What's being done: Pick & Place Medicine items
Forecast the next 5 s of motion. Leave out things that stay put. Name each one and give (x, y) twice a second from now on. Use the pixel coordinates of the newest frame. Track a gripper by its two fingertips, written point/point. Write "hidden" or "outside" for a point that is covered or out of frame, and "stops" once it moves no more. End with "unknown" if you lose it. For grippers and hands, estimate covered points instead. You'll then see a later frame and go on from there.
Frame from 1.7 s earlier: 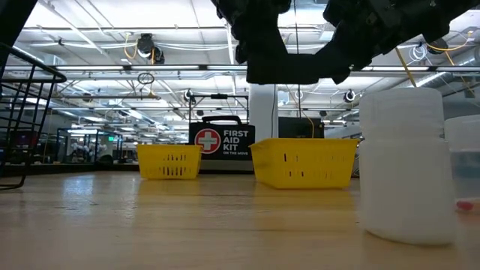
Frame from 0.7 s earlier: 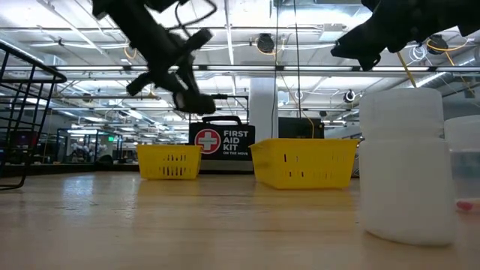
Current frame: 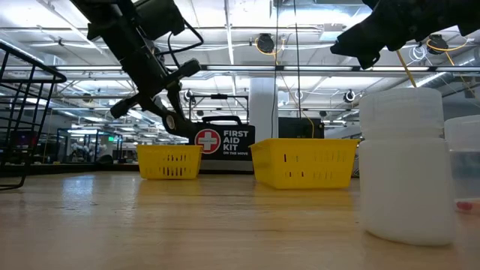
black oblong case: (181, 125) (182, 140) (183, 152) (187, 151) (189, 153) (188, 155) (187, 156) hidden hidden hidden hidden
yellow plastic basket: (169, 161) (169, 161) (170, 161) (172, 161) (174, 161) (175, 160) (173, 161) (167, 161) (162, 161) stops
robot's left gripper: (182, 125)/(187, 122) (180, 129)/(189, 124) (188, 148)/(210, 135) (195, 141)/(218, 123) (201, 138)/(224, 119) (202, 144)/(224, 127) (202, 141)/(224, 123) (191, 155)/(215, 141) (186, 156)/(209, 143) (199, 114)/(217, 96) (219, 22)/outside
robot's right gripper: (336, 36)/(333, 44) (336, 36)/(333, 44) (336, 36)/(333, 44) (336, 37)/(333, 45) (336, 37)/(333, 45) (336, 37)/(333, 45) (337, 39)/(334, 47) (337, 39)/(334, 47) (337, 39)/(334, 47) (340, 36)/(336, 43) outside

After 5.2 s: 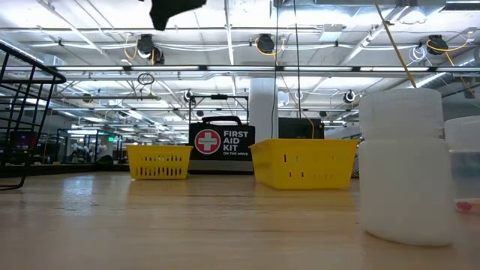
red oblong case: hidden hidden hidden hidden hidden hidden (353, 0) (301, 80) (281, 88) stops
robot's left gripper: (208, 1)/outside (180, 31)/outside (180, 33)/(175, 1) (180, 36)/(176, 4) (179, 39)/(177, 9) (179, 39)/(177, 9) (180, 38)/(177, 9) (193, 49)/(198, 27) (252, 34)/(257, 22) (271, 75)/(278, 71) (261, 89)/(265, 87)
robot's right gripper: outside outside outside outside outside outside outside/(347, 2) (321, 84)/(321, 87) (297, 92)/(298, 93) stops

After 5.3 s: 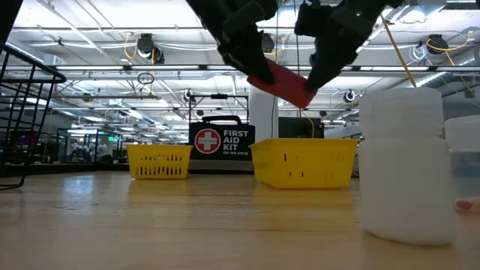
red oblong case: (282, 83) (278, 64) (253, 42) (253, 41) (257, 30) (256, 29) (256, 36) (257, 44) (257, 46) (255, 46) (210, 51)
robot's left gripper: (261, 89)/(263, 88) (268, 70)/(269, 67) (245, 49)/(246, 44) (246, 48)/(247, 43) (247, 37)/(247, 30) (246, 42)/(246, 30) (205, 42)/(211, 22) (253, 51)/(254, 34) (258, 62)/(259, 50) (258, 56)/(259, 49) (217, 60)/(220, 58)
robot's right gripper: (313, 84)/(312, 87) (332, 67)/(331, 71) (297, 33)/(296, 42) (279, 35)/(280, 46) (281, 27)/(279, 37) (280, 29)/(280, 31) (282, 41)/(281, 43) (282, 41)/(281, 43) (282, 42)/(281, 44) (282, 44)/(281, 47) (299, 33)/(296, 41)

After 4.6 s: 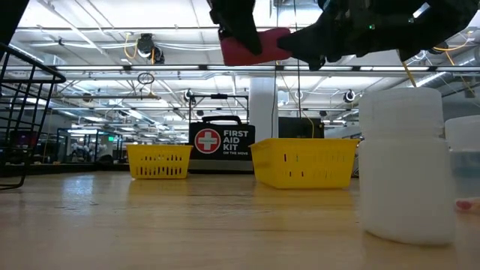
red oblong case: (255, 46) (199, 52) (179, 84) (158, 116) (167, 146) (169, 149) stops
robot's left gripper: (256, 56)/(257, 52) (202, 61)/(206, 59) (140, 122)/(153, 118) (159, 124)/(170, 121) (155, 124)/(175, 118) (160, 112)/(178, 103) (164, 0)/outside (142, 24)/(134, 3) (131, 37)/(123, 18) (135, 53)/(133, 35) (135, 53)/(133, 35)
robot's right gripper: (281, 46)/(281, 49) (305, 34)/(302, 43) (306, 35)/(303, 42) (307, 36)/(304, 43) (307, 37)/(304, 44) (310, 45)/(307, 51) (314, 61)/(312, 67) (311, 62)/(311, 67) (313, 70)/(315, 72) (337, 121)/(340, 117) (343, 163)/(345, 161)

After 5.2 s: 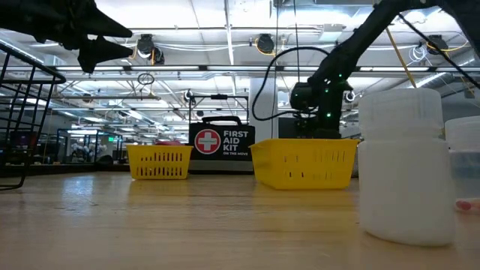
gray patterned cloth: hidden hidden hidden (313, 104) (295, 74) (273, 40) (263, 24) (260, 17) (258, 12) (262, 8) (287, 5)
robot's left gripper: (135, 53)/(133, 36) (135, 53)/(133, 36) (135, 54)/(133, 36) (135, 52)/(133, 34) (145, 60)/(147, 41) (177, 38)/(177, 22) (219, 17)/outside (226, 5)/outside outside outside outside
robot's right gripper: (350, 178)/(349, 175) (349, 180)/(349, 179) (339, 165)/(339, 165) (319, 93)/(320, 94) (304, 58)/(304, 59) (289, 22)/(288, 24) (270, 5)/(269, 8) outside outside outside outside

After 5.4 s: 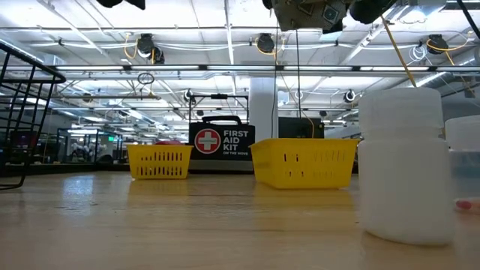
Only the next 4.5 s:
gray patterned cloth: (307, 2) (311, 1) (315, 0) (308, 1) (287, 2) (277, 3) (287, 2) (298, 2) (296, 5) (297, 7)

